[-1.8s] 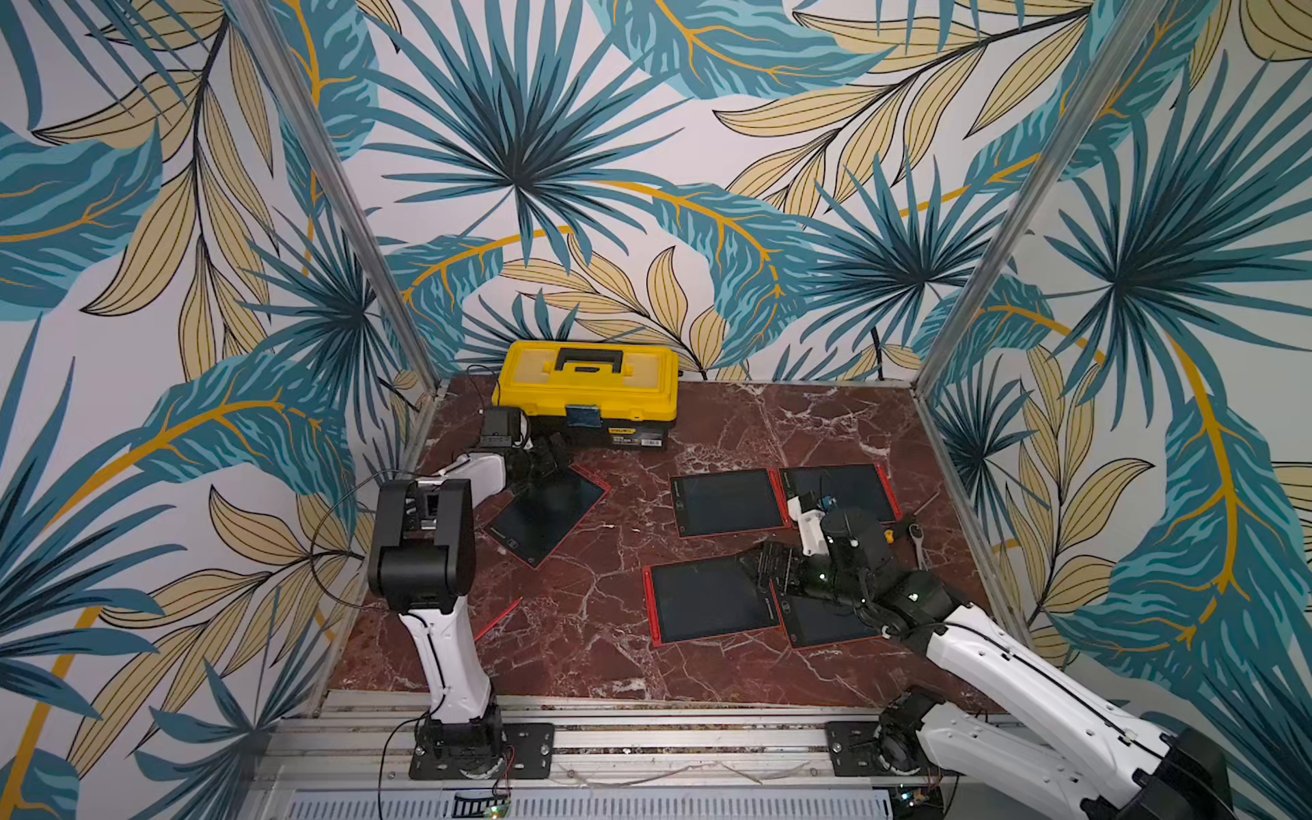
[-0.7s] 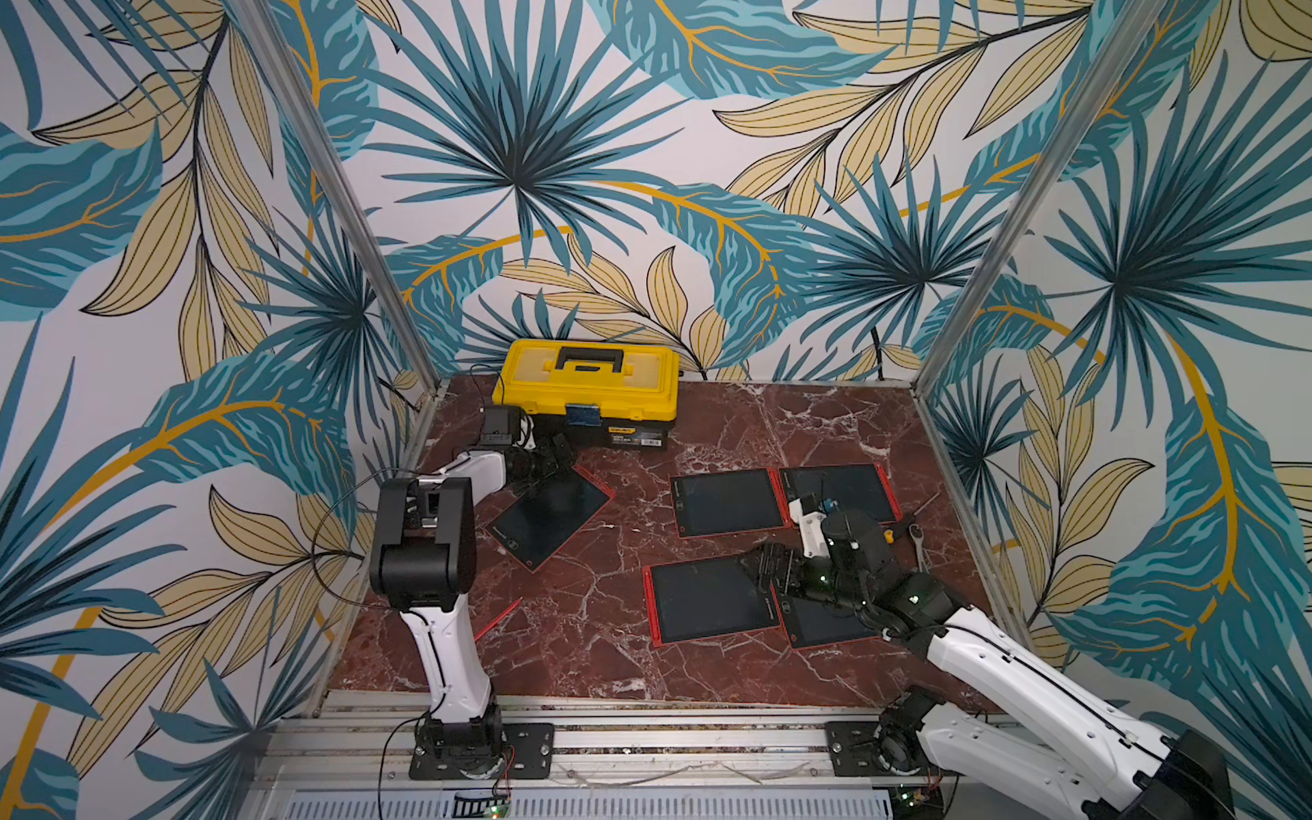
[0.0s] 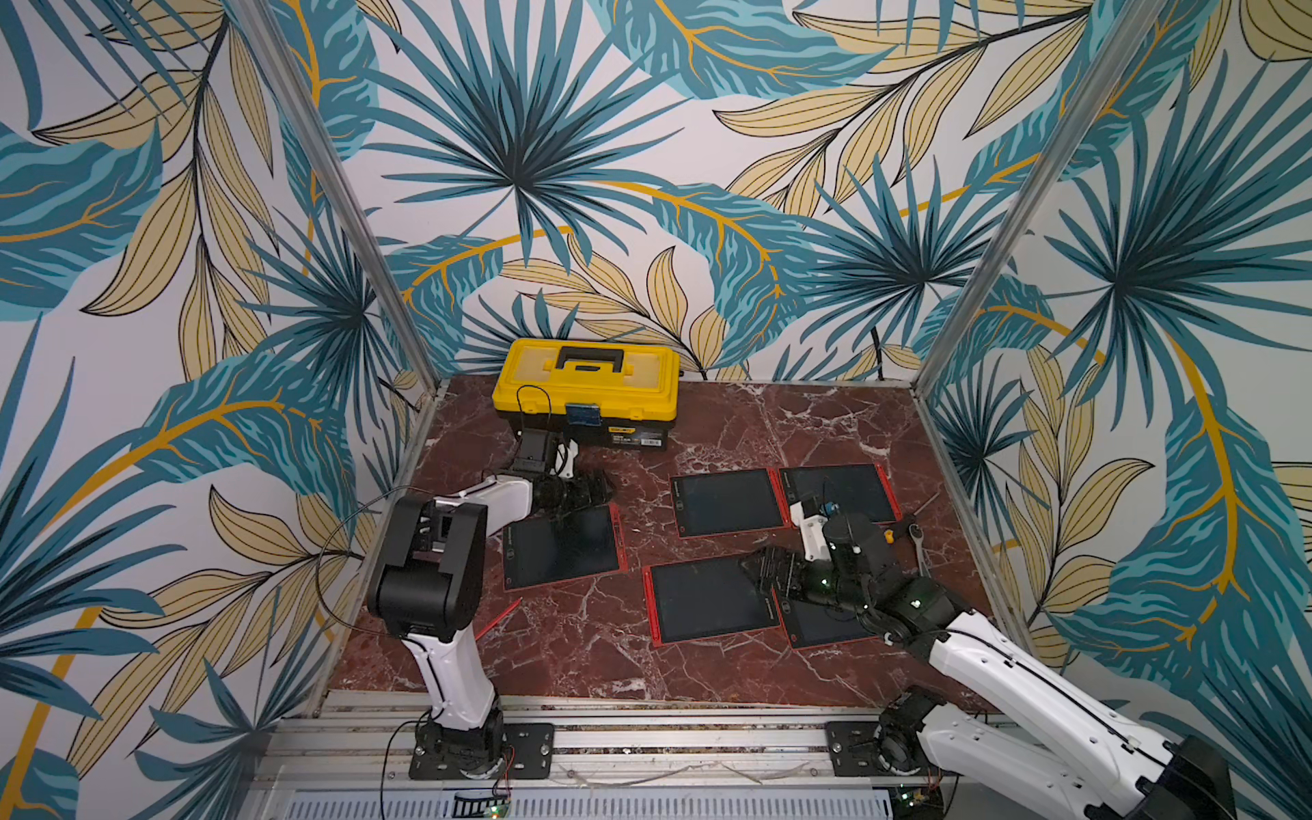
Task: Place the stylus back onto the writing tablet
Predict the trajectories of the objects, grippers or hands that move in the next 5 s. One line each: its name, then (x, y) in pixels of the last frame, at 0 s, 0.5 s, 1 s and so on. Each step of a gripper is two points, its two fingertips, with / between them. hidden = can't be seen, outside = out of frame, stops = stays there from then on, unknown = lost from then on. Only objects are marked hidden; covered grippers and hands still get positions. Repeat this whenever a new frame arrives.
left gripper: (586, 510)/(611, 492) (574, 523)/(599, 506) (545, 560)/(572, 541) (516, 597)/(546, 575) (512, 608)/(543, 585) (508, 613)/(536, 590) (495, 631)/(520, 608) (490, 638)/(509, 615) (487, 635)/(503, 613) (480, 625)/(498, 603) (476, 623)/(494, 601)

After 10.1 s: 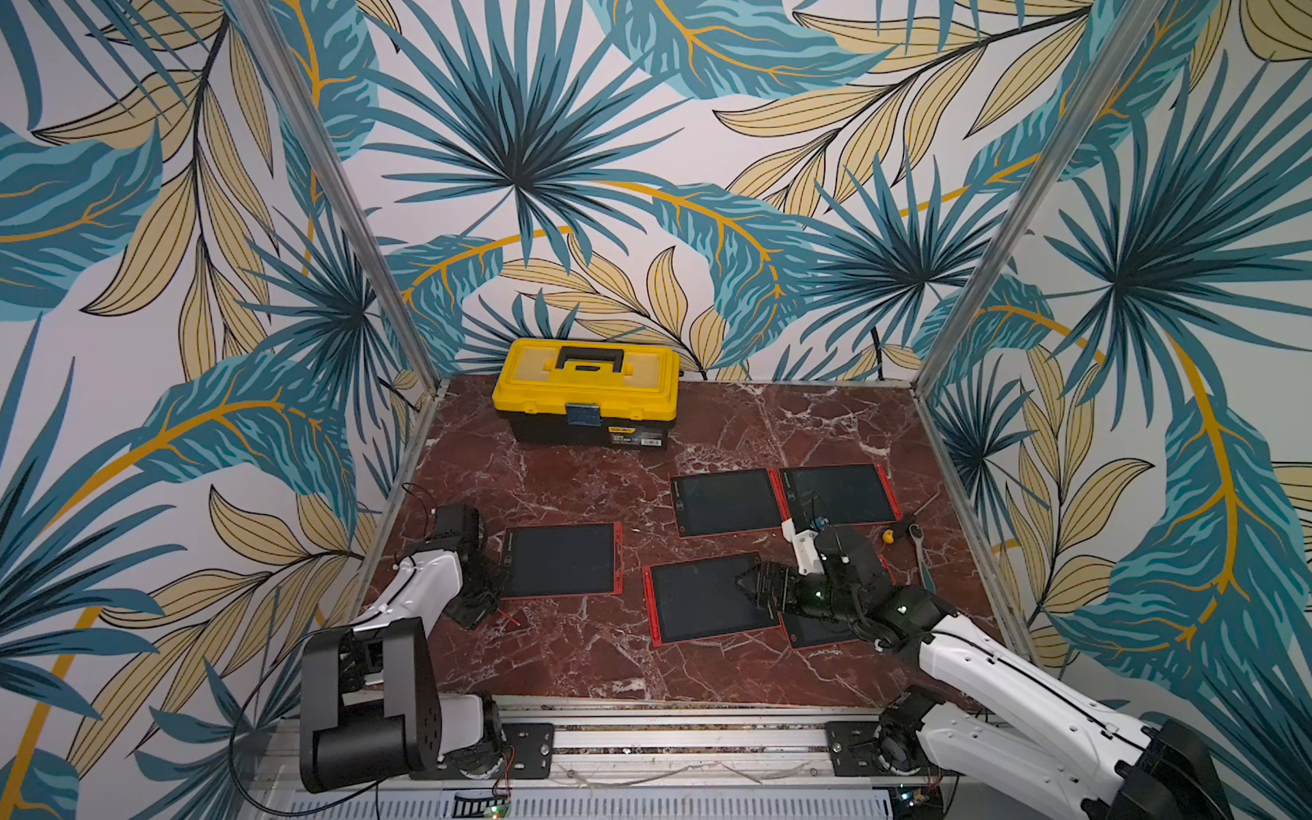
red stylus: (480, 605) (482, 601) (519, 545) (592, 515) (648, 500) (670, 494) (680, 491) (685, 494) (689, 492) (710, 508) (731, 523)
left gripper: (480, 617)/(488, 609) (482, 611)/(490, 605) (517, 545)/(523, 541) (590, 517)/(594, 510) (648, 498)/(648, 492) (668, 492)/(668, 486) (680, 489)/(680, 482) (685, 492)/(685, 486) (689, 490)/(689, 484) (694, 502)/(693, 493) (698, 515)/(697, 503)
right gripper: (734, 578)/(742, 592) (734, 572)/(742, 588) (740, 551)/(748, 572) (722, 533)/(730, 551) (691, 510)/(697, 531) (685, 500)/(689, 521) (684, 498)/(688, 518) (683, 496)/(685, 515) (685, 498)/(687, 508) (707, 514)/(709, 523) (728, 530)/(730, 537)

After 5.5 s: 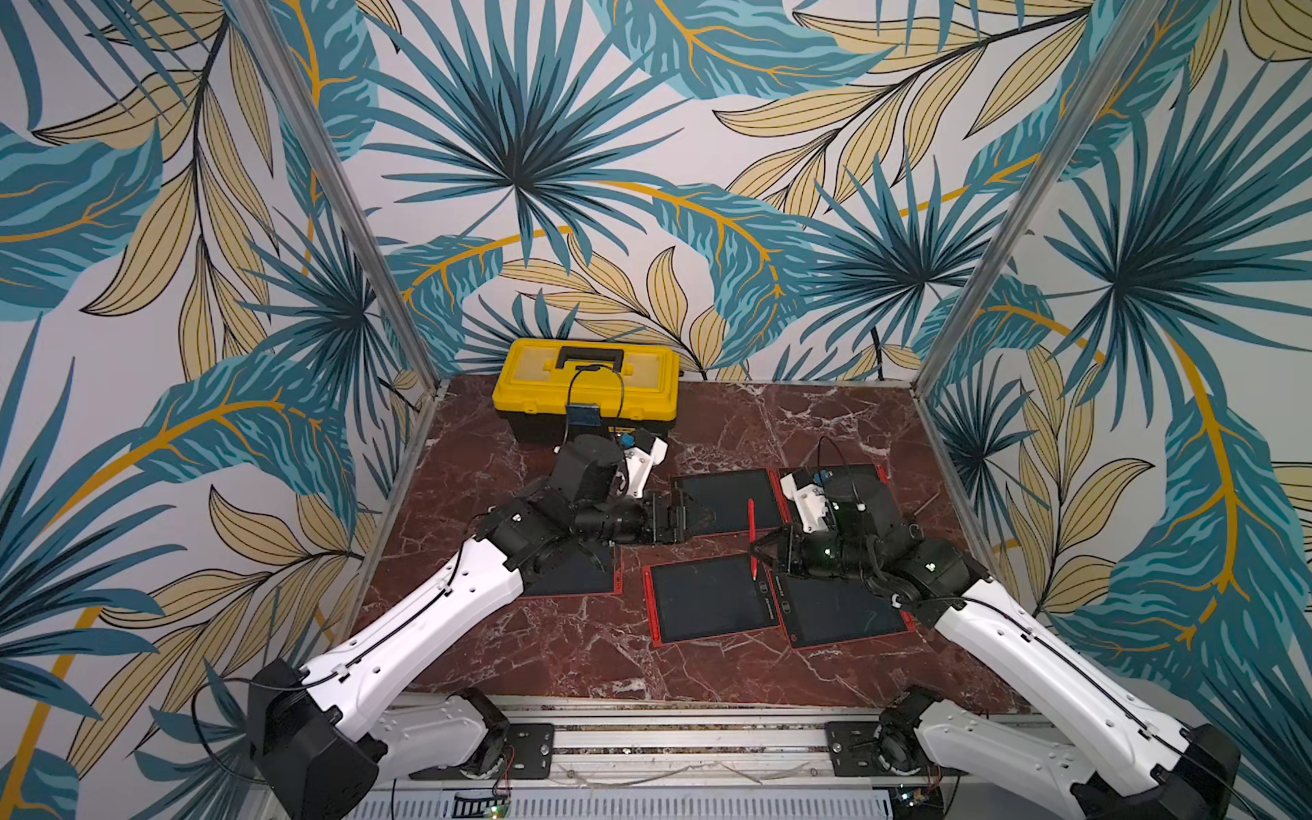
left gripper: (703, 527)/(701, 512) (741, 532)/(737, 520) (754, 539)/(752, 527) stops

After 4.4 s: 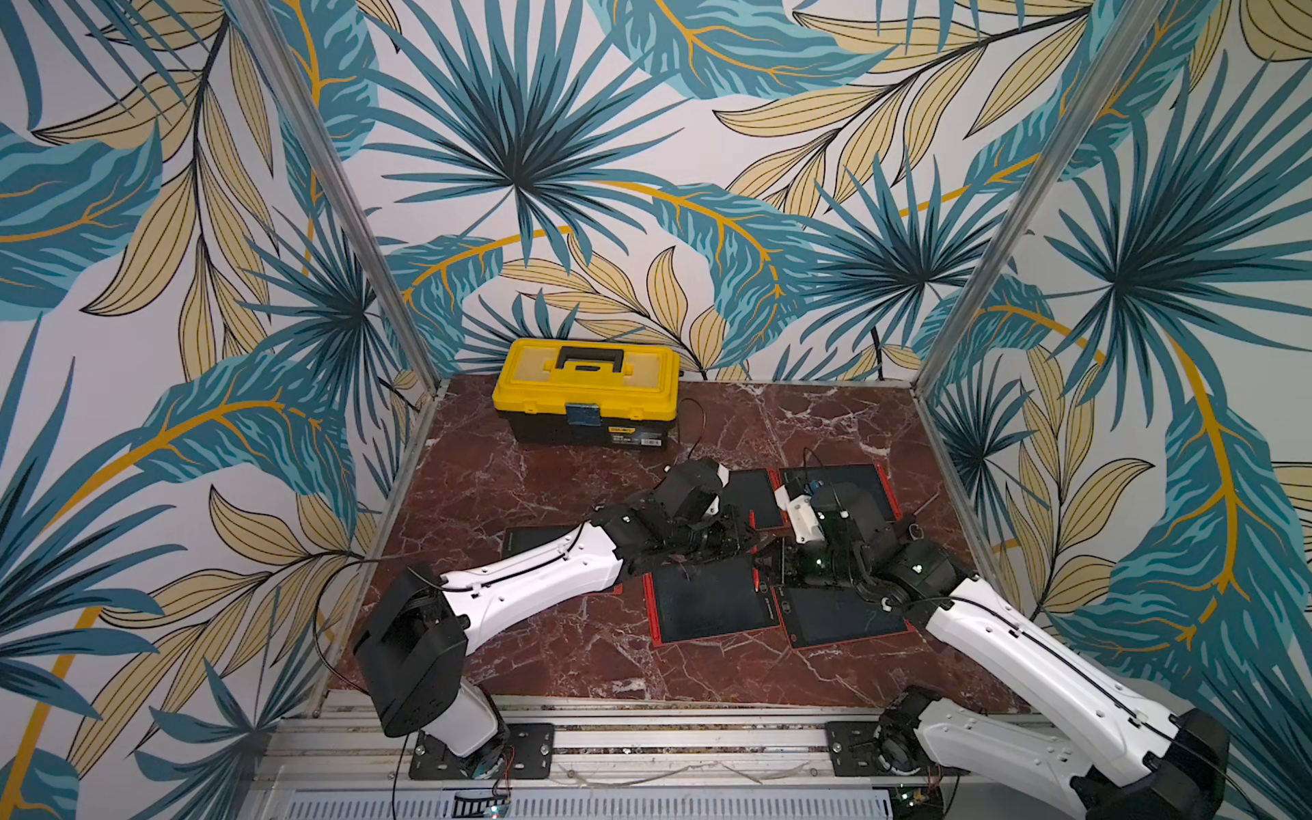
red stylus: (754, 551) (752, 549) (758, 539) (728, 541) (675, 542) (633, 547) (619, 558) stops
left gripper: (756, 541)/(756, 535) (754, 539)/(754, 533) (761, 533)/(758, 527) (728, 535)/(726, 529) (675, 539)/(674, 532) (632, 543)/(634, 538) (617, 549)/(623, 547) stops

